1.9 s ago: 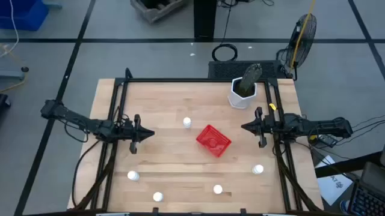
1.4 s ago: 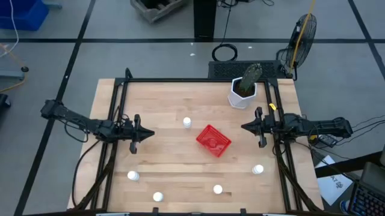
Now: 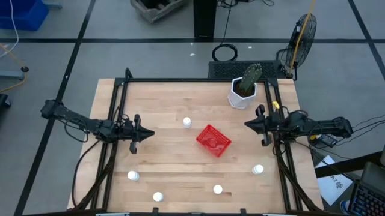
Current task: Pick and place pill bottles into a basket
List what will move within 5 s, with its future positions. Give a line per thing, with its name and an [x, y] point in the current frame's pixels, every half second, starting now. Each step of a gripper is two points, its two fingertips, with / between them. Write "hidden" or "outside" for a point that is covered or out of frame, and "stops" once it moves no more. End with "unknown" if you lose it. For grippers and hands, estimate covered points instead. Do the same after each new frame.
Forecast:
white pill bottle: [257, 169] [257, 169] [257, 169] [257, 169] [257, 170] [255, 170] [251, 173] [248, 173] [240, 169] [230, 166] [225, 164]
robot's right gripper: [245, 123]/[245, 123] [245, 148]/[243, 145] [248, 163]/[245, 149] [260, 168]/[259, 156] [261, 170]/[261, 158] [260, 169]/[260, 157] [255, 175]/[255, 164] [254, 180]/[255, 169] [257, 179]/[256, 168] [243, 172]/[239, 162] [230, 170]/[224, 160]

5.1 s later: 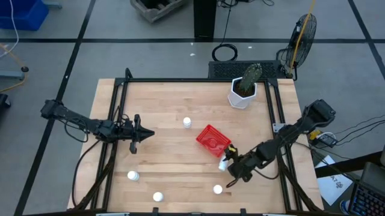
white pill bottle: [224, 163] [226, 165] [227, 166] [228, 170] [228, 170] [232, 163] [232, 161] [230, 162] stops
robot's right gripper: [229, 170]/[223, 161] [228, 171]/[222, 162] [228, 171]/[223, 161] [229, 173]/[227, 167] [225, 173]/[225, 166] [231, 165]/[231, 159] [228, 164]/[229, 158] [226, 165]/[227, 160] [229, 168]/[230, 162] stops

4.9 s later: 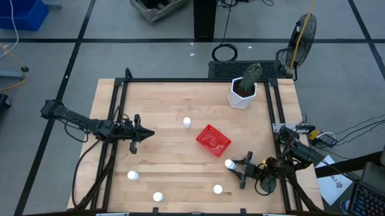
white pill bottle: [231, 164] [225, 163] [218, 156] [215, 153] [212, 150] [212, 147] [212, 146] [211, 144] [211, 143] [211, 142] [213, 140]
robot's left gripper: [155, 133]/[155, 134] [155, 133]/[155, 134] [154, 132]/[154, 133] [154, 125]/[154, 126] [186, 134]/[186, 135] [201, 137]/[202, 140] [202, 135]/[205, 145] [209, 136]/[212, 146] [210, 139]/[213, 147] [210, 138]/[213, 144] [211, 135]/[213, 140]
robot's right gripper: [228, 168]/[230, 162] [224, 167]/[225, 161] [214, 159]/[215, 152] [212, 157]/[213, 150] [208, 152]/[209, 145] [209, 151]/[209, 145] [209, 148]/[210, 141] [208, 147]/[209, 140] [208, 147]/[209, 140] [208, 148]/[209, 140] [217, 150]/[218, 140]

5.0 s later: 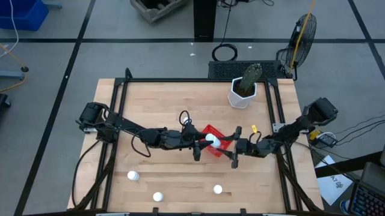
white pill bottle: [213, 140] [212, 133] [220, 141] [220, 139] [219, 141] [220, 142] stops
robot's left gripper: [211, 135]/[213, 140] [210, 129]/[212, 134] [220, 135]/[222, 141] [220, 134]/[222, 140] [219, 137]/[221, 142] [221, 137]/[223, 144] [222, 137]/[225, 145] [225, 134]/[227, 142] [220, 138]/[221, 148] [215, 144]/[216, 155] [216, 143]/[216, 155]
robot's right gripper: [217, 150]/[218, 140] [233, 163]/[233, 153] [237, 164]/[238, 153] [239, 166]/[239, 155] [239, 166]/[239, 156] [238, 166]/[239, 156] [238, 166]/[239, 156] [236, 173]/[235, 163] [231, 184]/[229, 175] [224, 194]/[221, 180] [218, 198]/[214, 184]

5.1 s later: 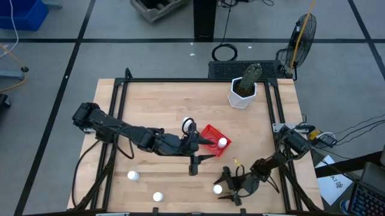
white pill bottle: [218, 189] [217, 189] [223, 187] [230, 175] [229, 169] [228, 169] [226, 168] [224, 167] [223, 166] [219, 159] [212, 147]
robot's left gripper: [215, 143]/[216, 155] [215, 144]/[216, 155] [211, 147]/[212, 157] [214, 150]/[216, 159] [222, 157]/[225, 165] [224, 159]/[226, 168] [224, 159]/[226, 168] [223, 161]/[225, 169] [223, 161]/[225, 168] [224, 161]/[225, 168] [214, 146]/[215, 153]
robot's right gripper: [218, 198]/[214, 184] [217, 194]/[215, 187] [224, 192]/[223, 185] [232, 180]/[231, 173] [230, 174]/[229, 168] [229, 174]/[228, 168] [227, 173]/[226, 166] [225, 172]/[224, 166] stops

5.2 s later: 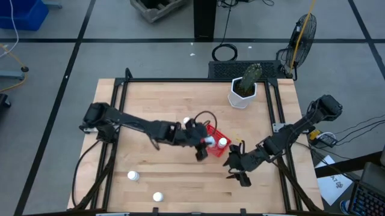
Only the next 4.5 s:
white pill bottle: [209, 142] [208, 132] [211, 133] [211, 135] [212, 137] stops
robot's left gripper: [209, 136]/[211, 142] [209, 124]/[212, 130] [211, 129]/[213, 134] [211, 131]/[213, 137] [213, 132]/[216, 138] [213, 133]/[216, 140] [209, 132]/[211, 140] [202, 150]/[204, 160] [194, 155]/[196, 164] [187, 147]/[190, 156]
robot's right gripper: [226, 178]/[224, 167] [231, 182]/[229, 171] [232, 186]/[229, 174] [232, 185]/[229, 173] [232, 184]/[230, 172] [232, 184]/[230, 172] [228, 182]/[225, 171] [216, 182]/[213, 171] [214, 172]/[213, 161] [210, 146]/[210, 136]

